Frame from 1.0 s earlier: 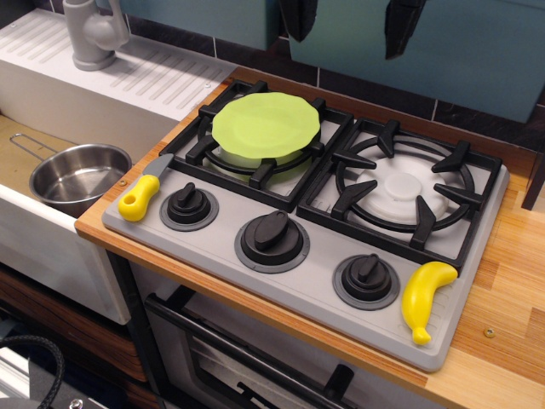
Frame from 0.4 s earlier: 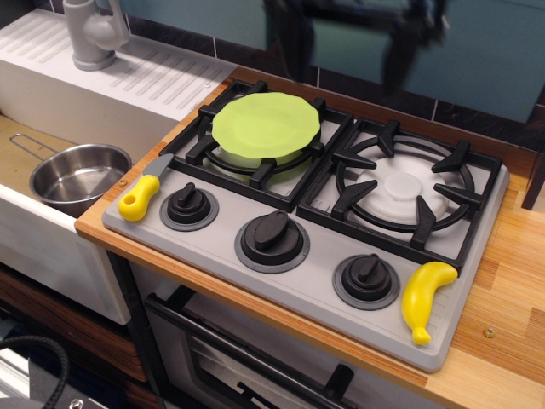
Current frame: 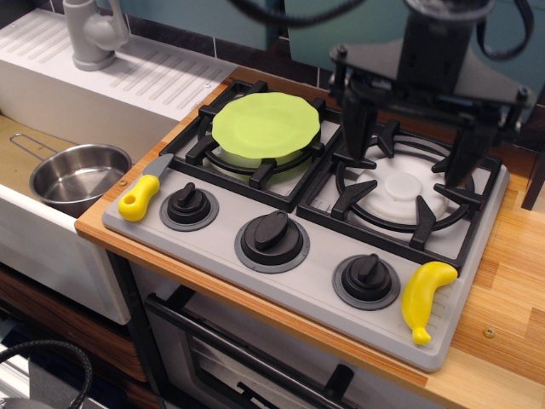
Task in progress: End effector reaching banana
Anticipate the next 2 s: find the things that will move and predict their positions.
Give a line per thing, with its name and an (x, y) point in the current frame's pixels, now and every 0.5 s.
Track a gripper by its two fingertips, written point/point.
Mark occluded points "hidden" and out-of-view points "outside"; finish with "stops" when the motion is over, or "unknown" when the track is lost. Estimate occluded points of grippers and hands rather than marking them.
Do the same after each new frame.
black robot gripper: (356, 158)/(452, 185) (372, 196)/(462, 221) (386, 222)/(470, 246) (390, 254)/(472, 282) (394, 287)/(473, 319)

